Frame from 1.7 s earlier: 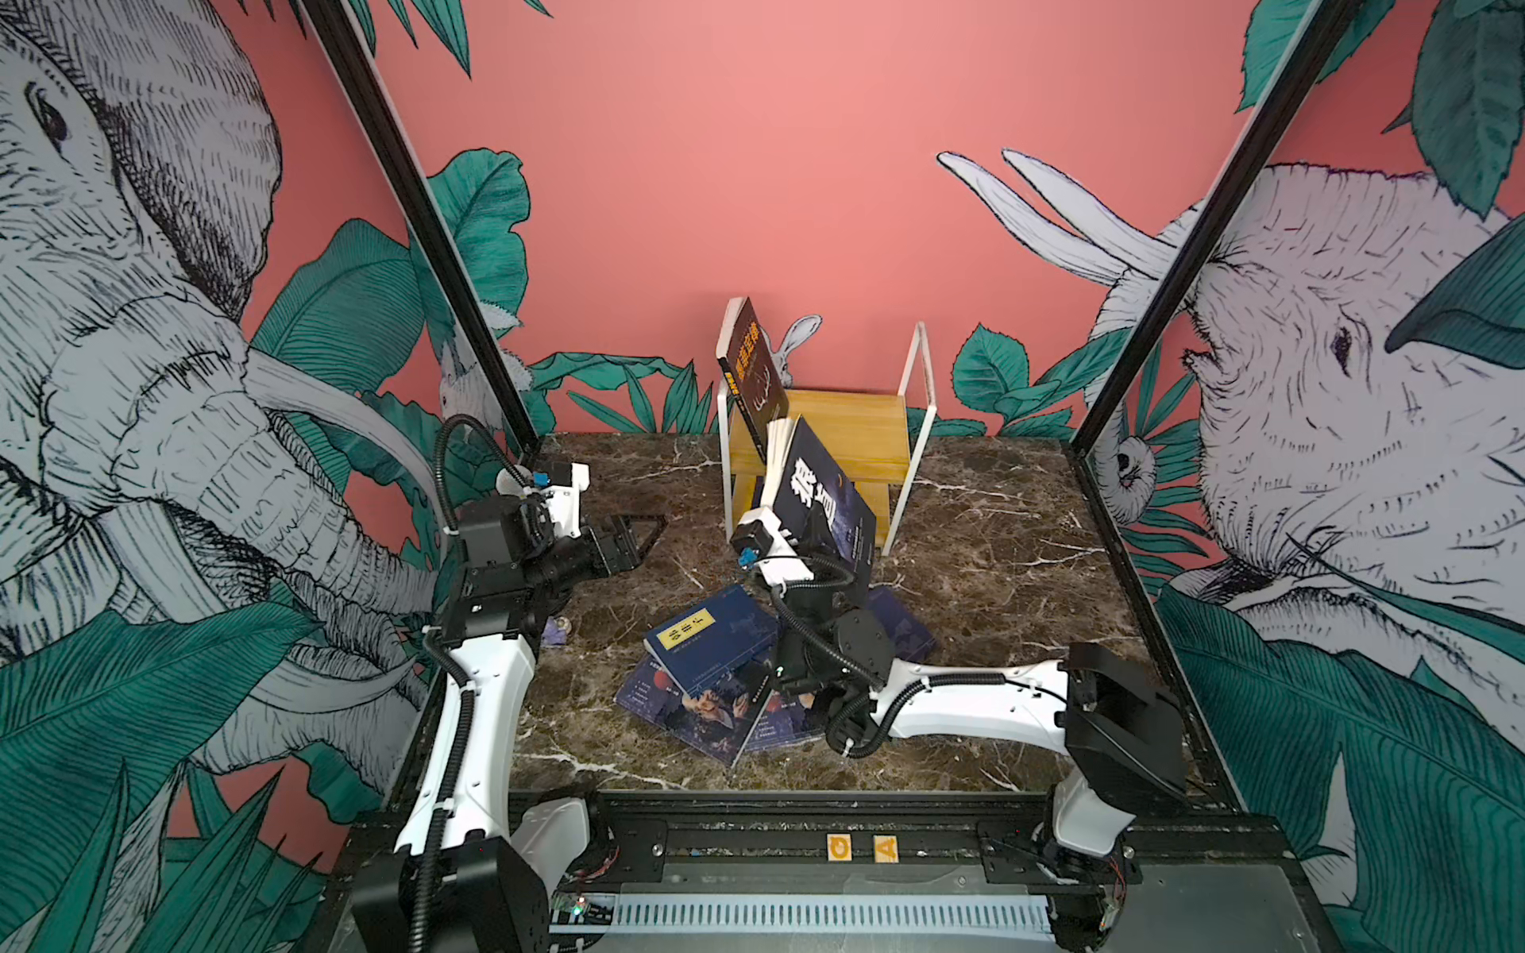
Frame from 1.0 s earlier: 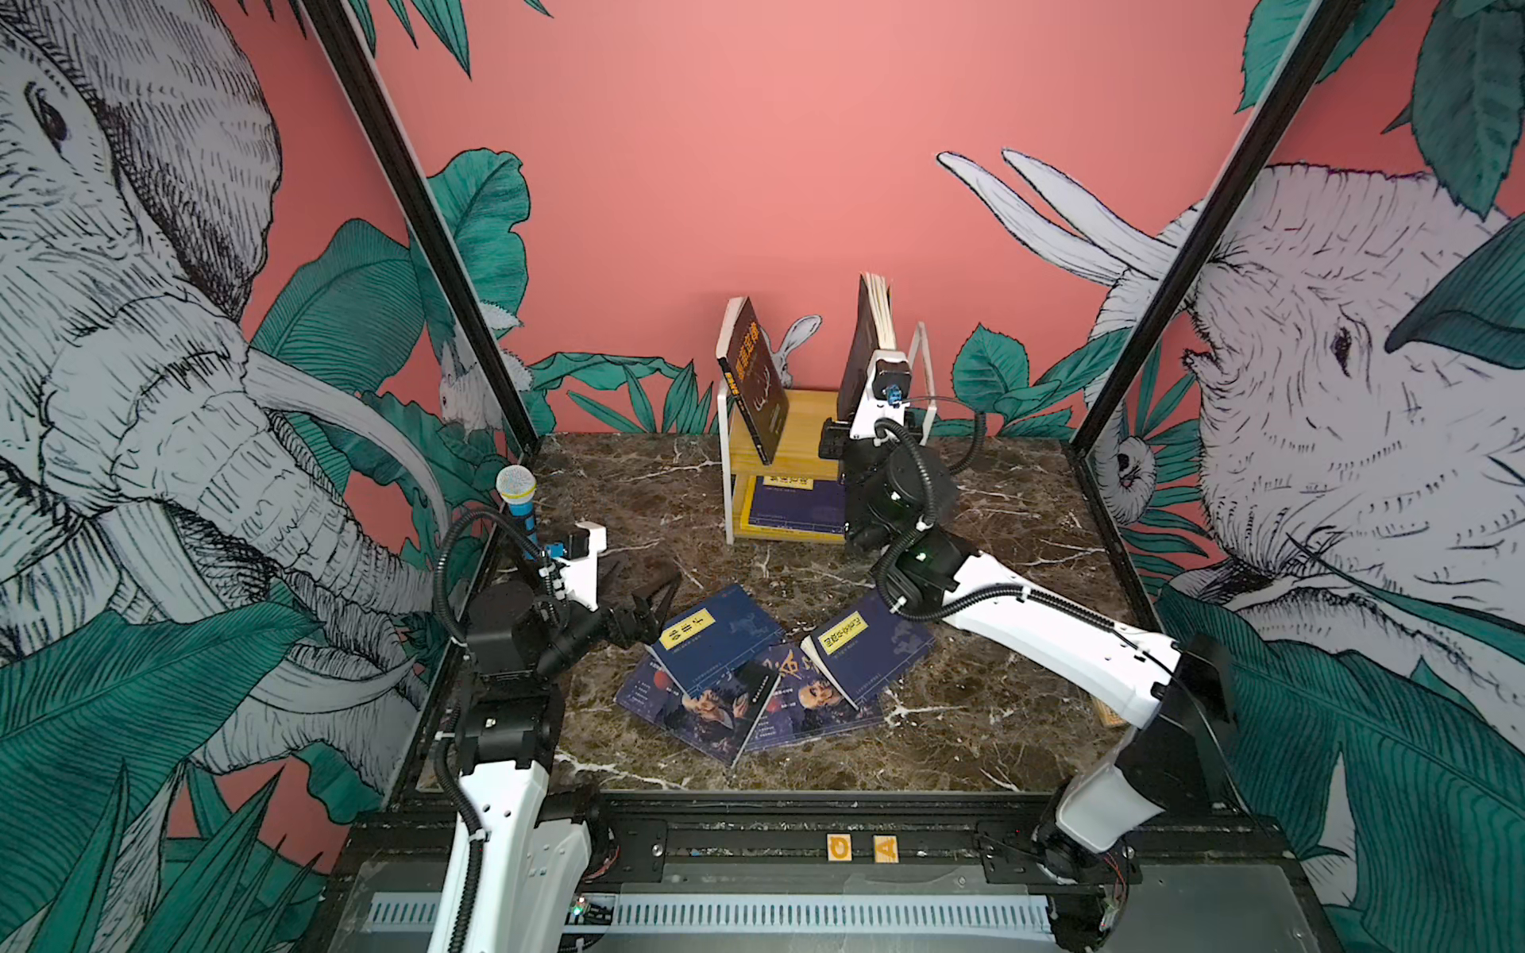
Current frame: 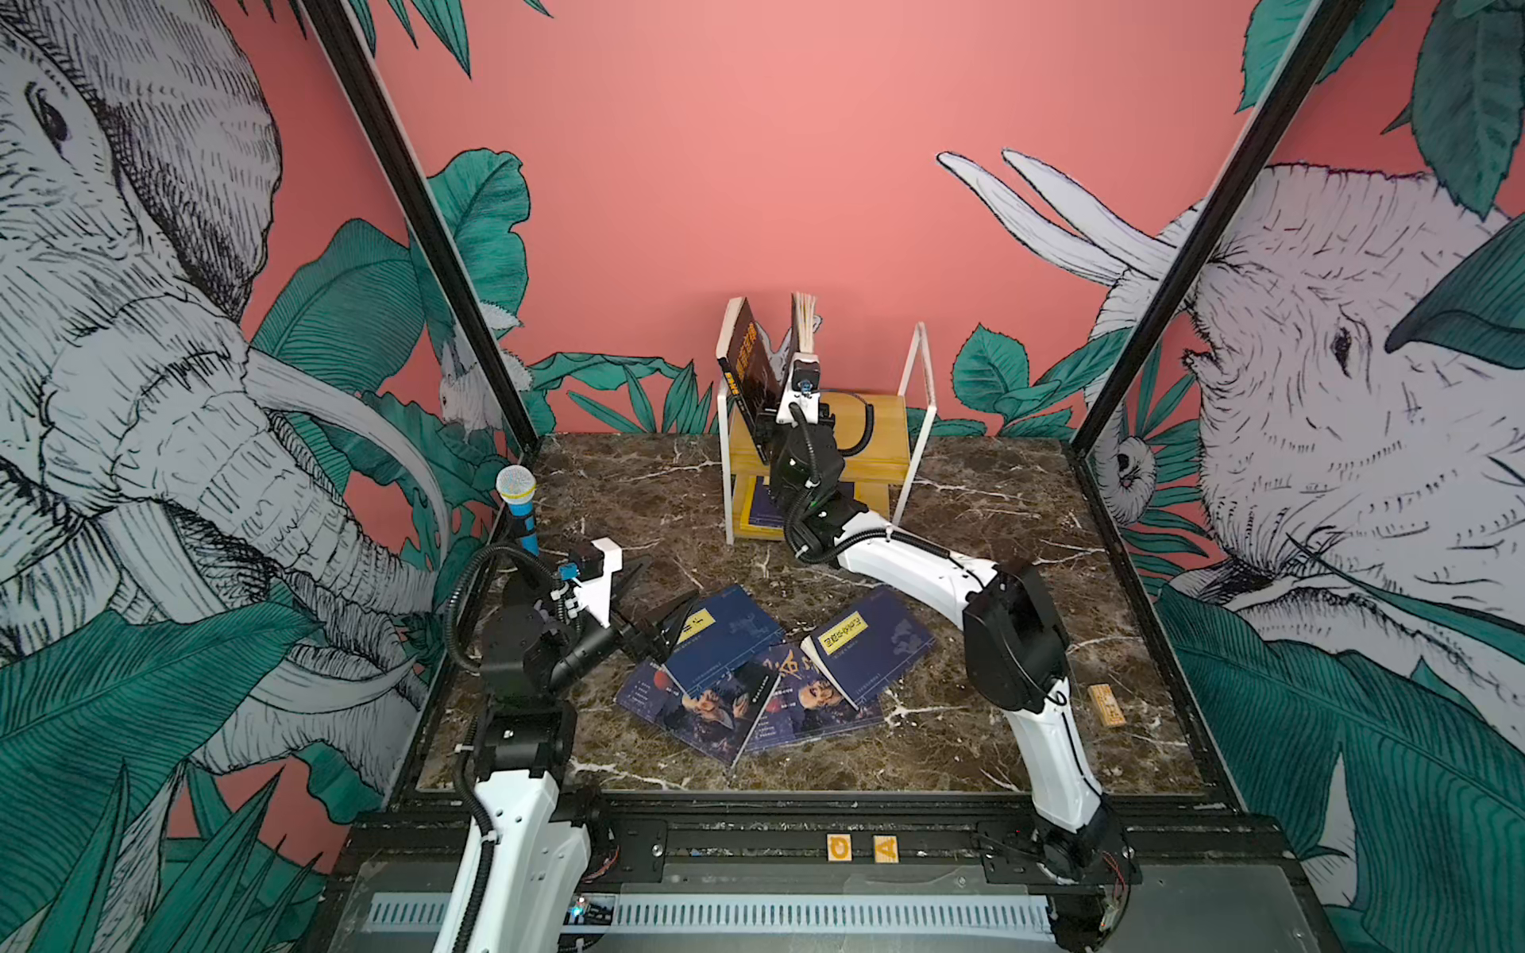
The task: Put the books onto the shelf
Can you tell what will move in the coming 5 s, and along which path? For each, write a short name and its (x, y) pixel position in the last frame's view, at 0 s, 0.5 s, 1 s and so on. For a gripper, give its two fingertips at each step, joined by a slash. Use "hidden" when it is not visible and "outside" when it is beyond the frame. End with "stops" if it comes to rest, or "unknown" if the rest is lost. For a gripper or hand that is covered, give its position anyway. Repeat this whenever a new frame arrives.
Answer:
thick black book: (796, 372) (793, 373) (791, 374) (784, 374) (774, 375) (769, 378) stops
right gripper: (782, 403)/(803, 400) (775, 401)/(797, 400) (772, 403)/(793, 403) (769, 404)/(791, 402) (777, 413)/(797, 411) (795, 433)/(813, 431) (814, 453)/(828, 451) (802, 436)/(814, 434) (789, 431)/(799, 427) stops

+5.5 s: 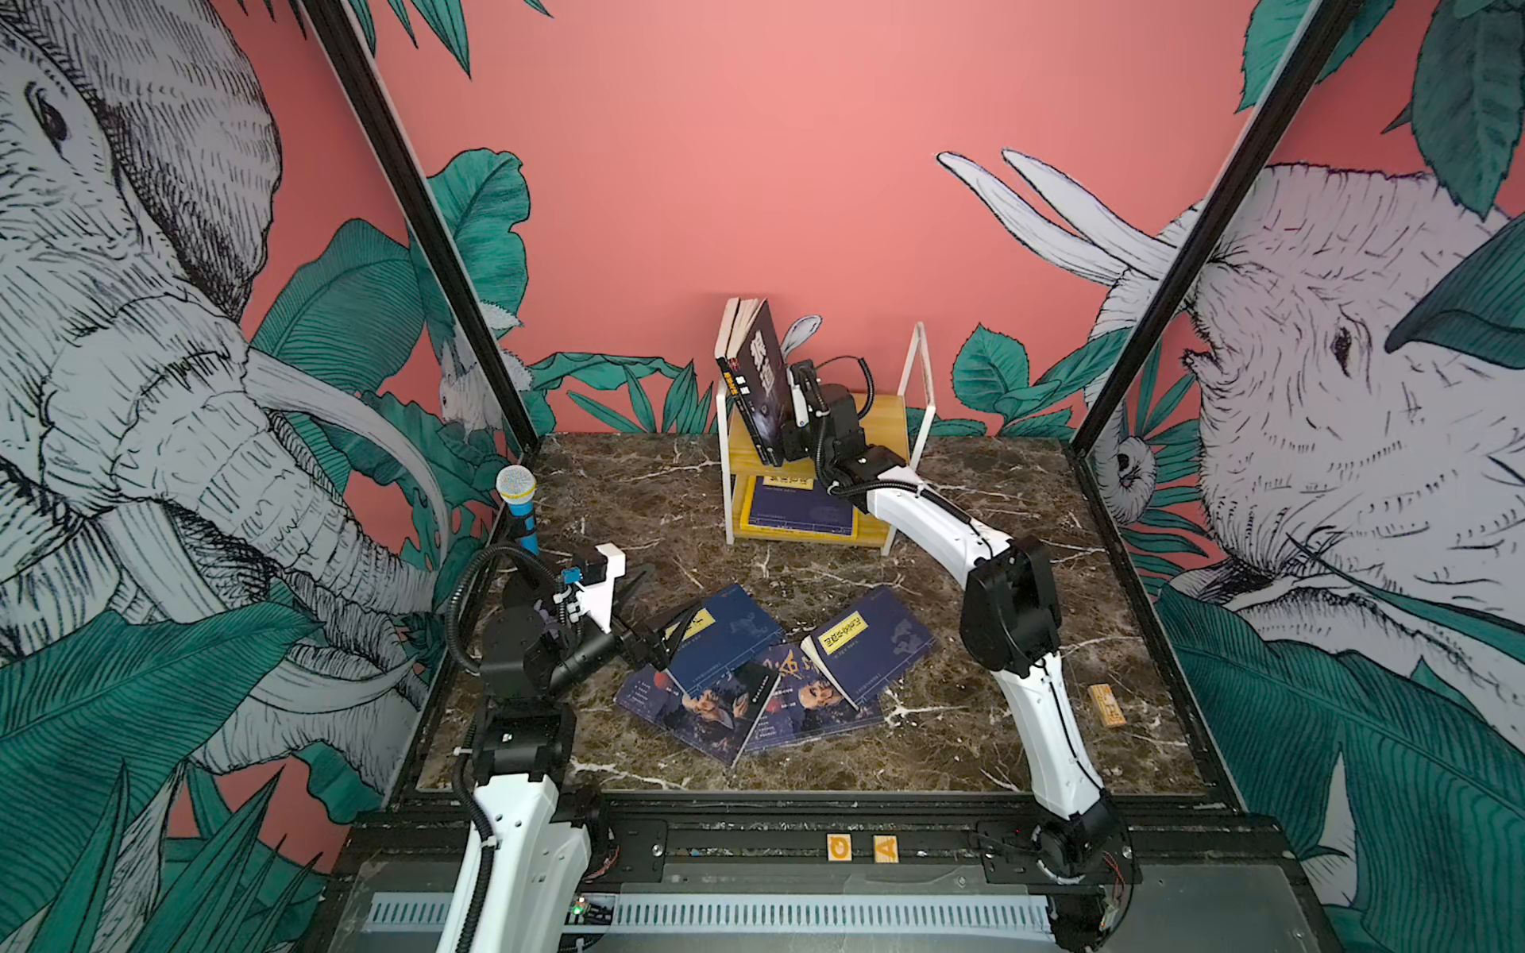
blue book with yellow label: (712, 639) (712, 639) (712, 639) (712, 639) (712, 639) (712, 639) (712, 639) (711, 631) (708, 621) (717, 579) (746, 562)
left gripper: (705, 600)/(651, 569) (698, 597)/(661, 573) (690, 594)/(671, 576) (684, 596)/(679, 584) (676, 631)/(679, 617) (657, 677)/(677, 636) (655, 682)/(675, 639) (657, 660)/(671, 628) (660, 634)/(668, 615) (673, 583)/(677, 572) (700, 564)/(700, 555)
right gripper: (784, 429)/(793, 424) (786, 475)/(797, 478) (787, 521)/(800, 531) (791, 586)/(805, 600) (771, 618)/(788, 632) (754, 618)/(771, 635) (751, 625)/(767, 641) (754, 630)/(770, 647) (759, 635)/(774, 652) (783, 636)/(797, 634) (773, 646)/(795, 627)

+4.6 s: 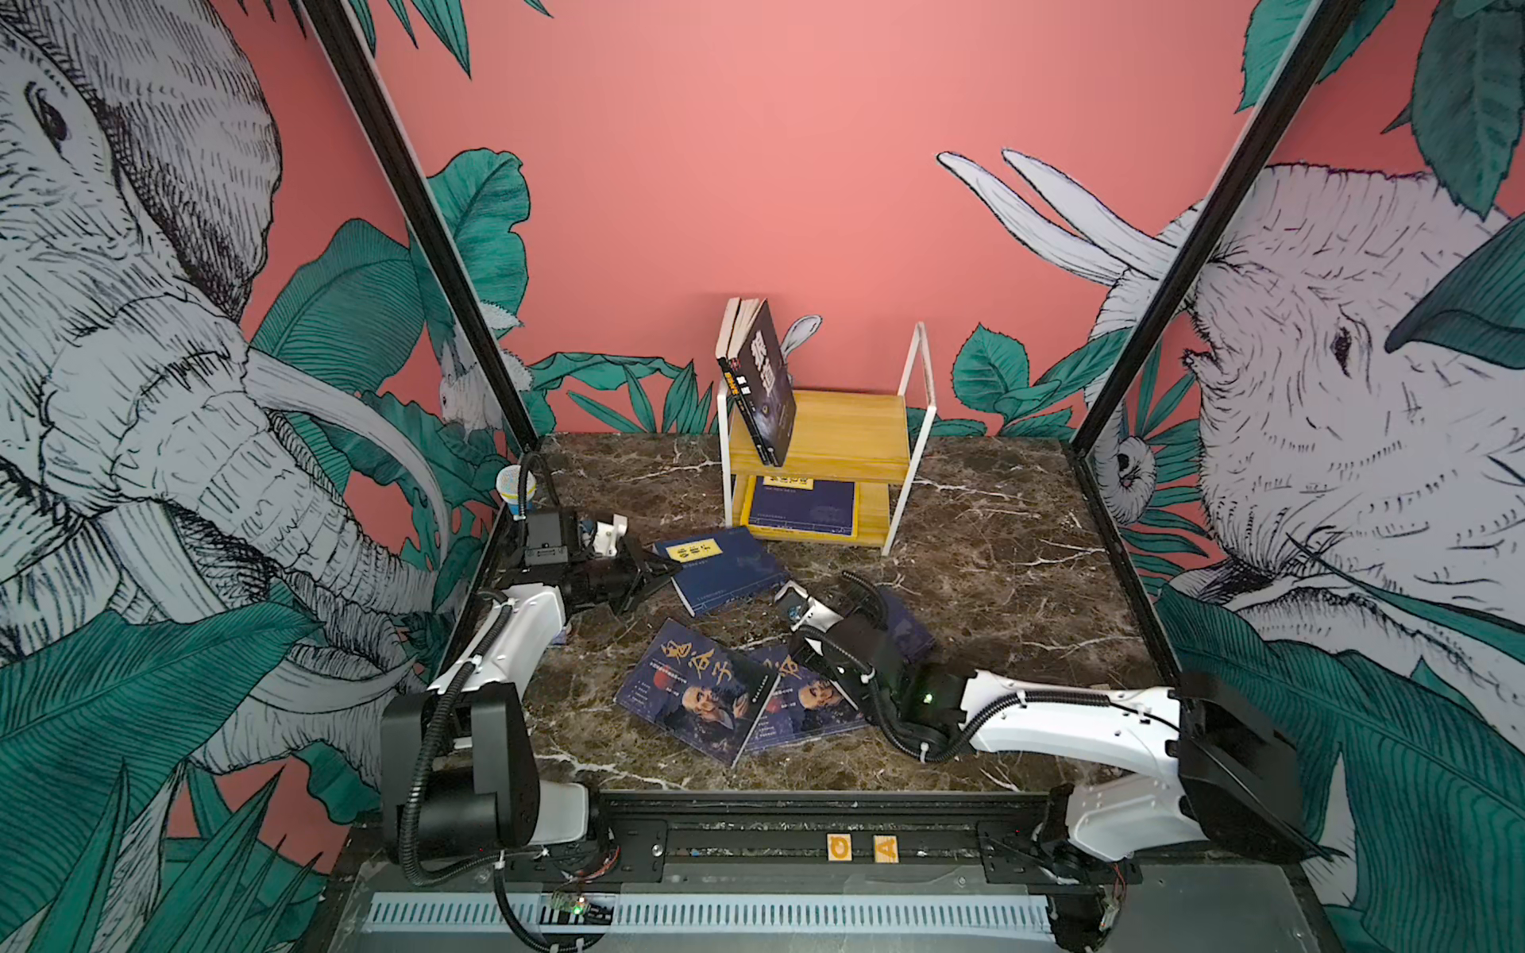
blue book with yellow label: (720, 569) (753, 560) (764, 555) (766, 562) (772, 570) (784, 574) (792, 551) (799, 522) stops
left gripper: (677, 572)/(679, 562) (705, 562)/(705, 553) (714, 558)/(714, 548) (718, 561)/(718, 552) (718, 564)/(717, 554) (699, 551)/(693, 535) (692, 564)/(685, 549) (687, 583)/(680, 571) stops
right gripper: (789, 636)/(803, 629) (770, 648)/(793, 627) (770, 639)/(791, 600) (777, 618)/(792, 581) (778, 602)/(784, 572) (785, 597)/(786, 572) (792, 575)/(792, 552) (799, 550)/(799, 526) (797, 547)/(797, 523) (793, 553)/(796, 534) (784, 548)/(789, 531)

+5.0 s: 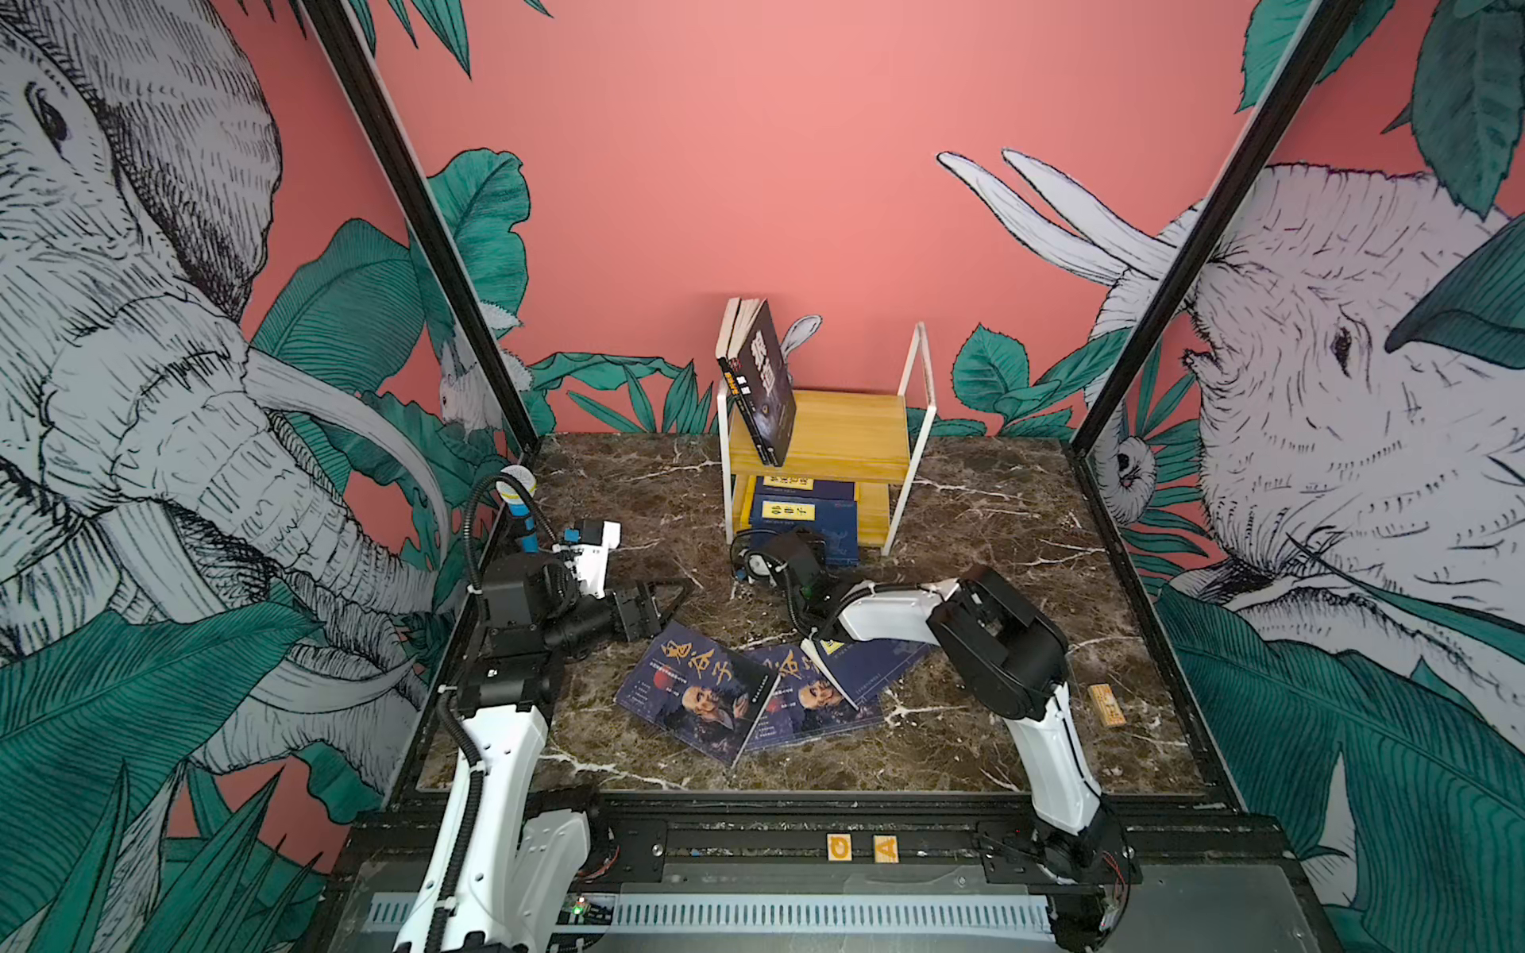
right gripper: (784, 548)/(789, 531) (772, 538)/(779, 519) (770, 536)/(777, 517) (767, 527)/(777, 510) (760, 517)/(767, 500) (760, 516)/(767, 499) (760, 515)/(767, 498) (762, 523)/(770, 510) (763, 544)/(773, 537) (744, 556)/(756, 553) (739, 559)/(751, 555)

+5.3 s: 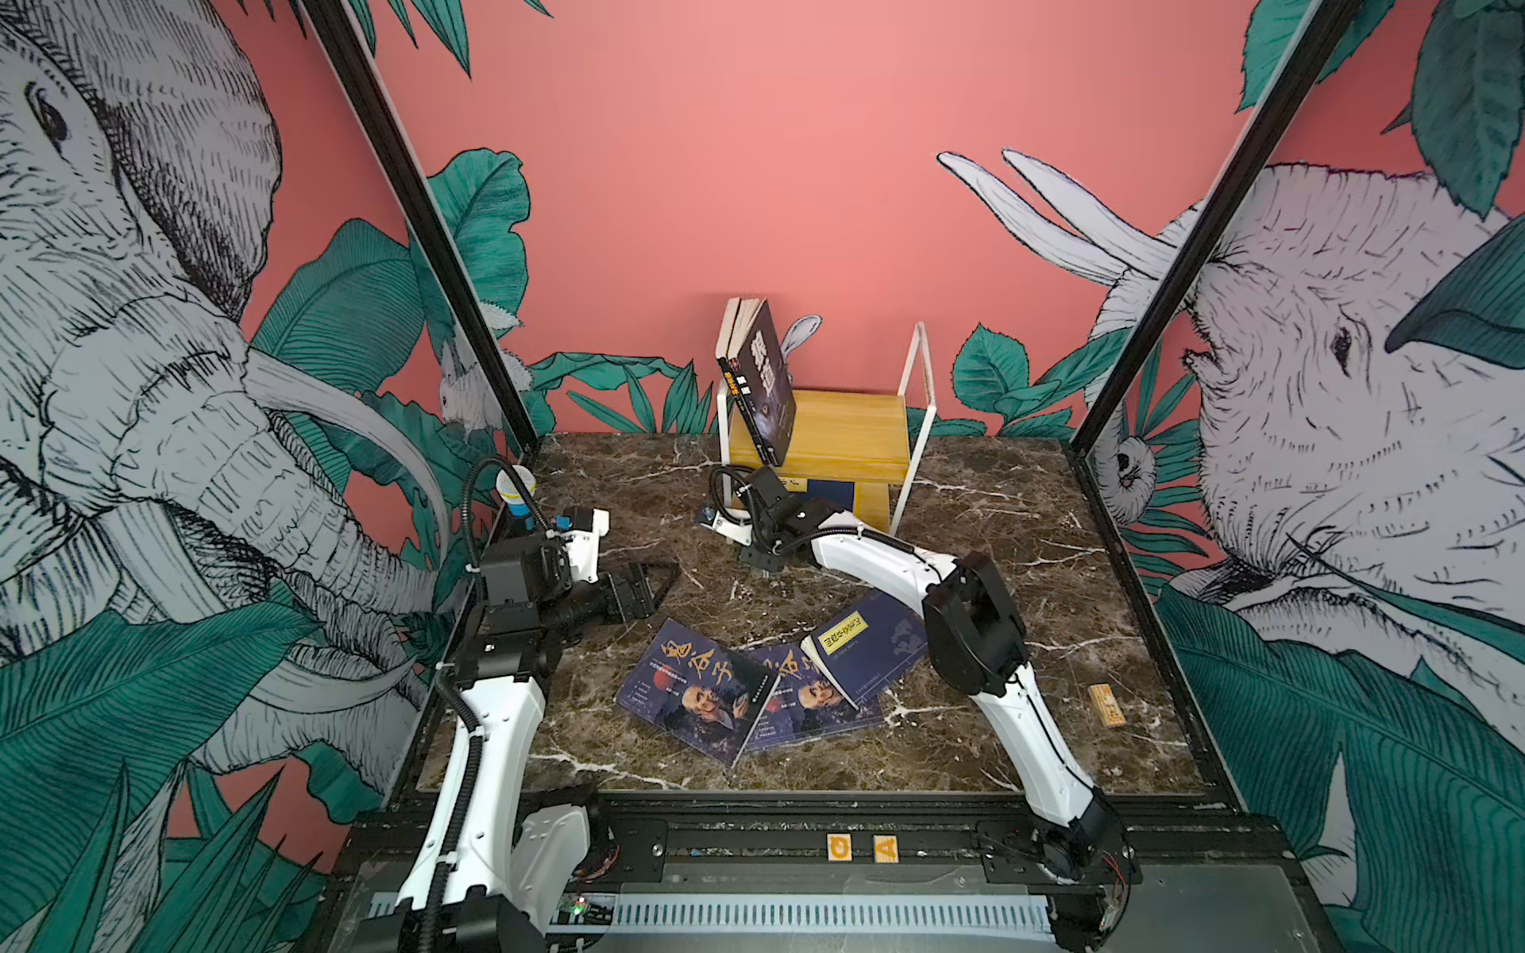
right gripper: (739, 558)/(751, 553) (741, 552)/(753, 547) (747, 554)/(759, 549) (745, 561)/(757, 556) (745, 566)/(757, 562) (752, 559)/(764, 555) (764, 567)/(776, 562) (788, 585)/(800, 580) (806, 578)/(818, 573) (814, 570)/(826, 566) (820, 563)/(832, 558)

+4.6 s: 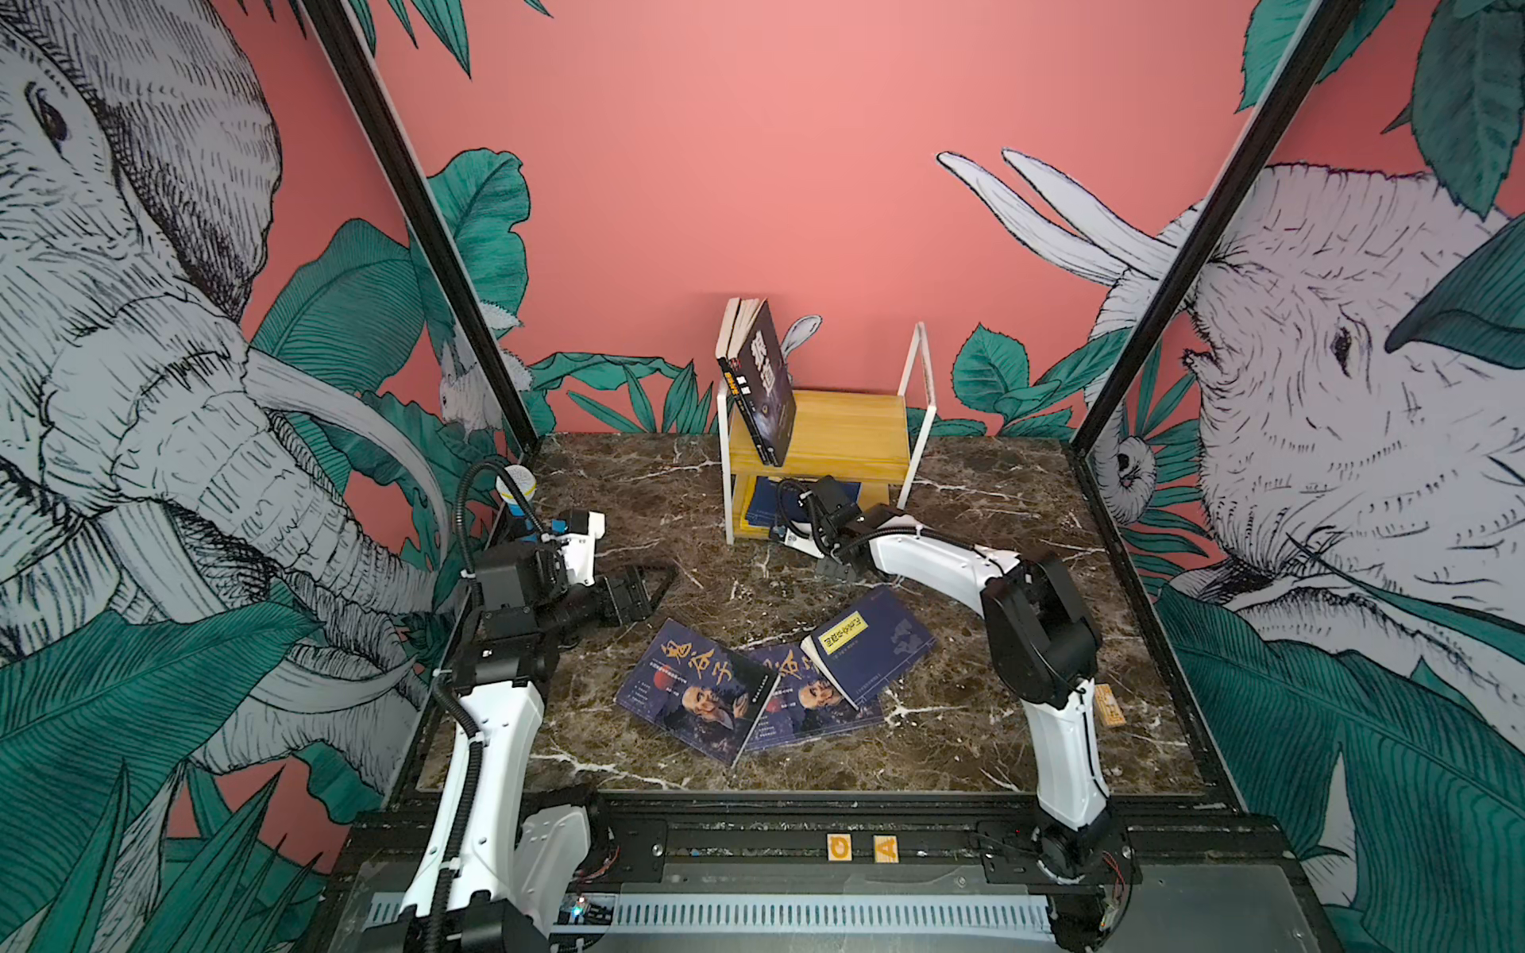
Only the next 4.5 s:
left gripper: (679, 572)/(672, 562) (679, 572)/(672, 562) (679, 572)/(672, 562) (679, 572)/(672, 562) (679, 572)/(672, 562) (679, 572)/(672, 562) (702, 588)/(696, 577) (701, 598)/(698, 586) (669, 627)/(670, 615) (664, 639)/(672, 629)
right gripper: (815, 569)/(827, 565) (822, 561)/(834, 556) (824, 563)/(836, 558) (828, 566)/(840, 561) (836, 563)/(848, 558) (869, 571)/(882, 576) (895, 607)/(906, 626) (882, 657)/(892, 683) (799, 728)/(816, 745) (766, 736)/(781, 750)

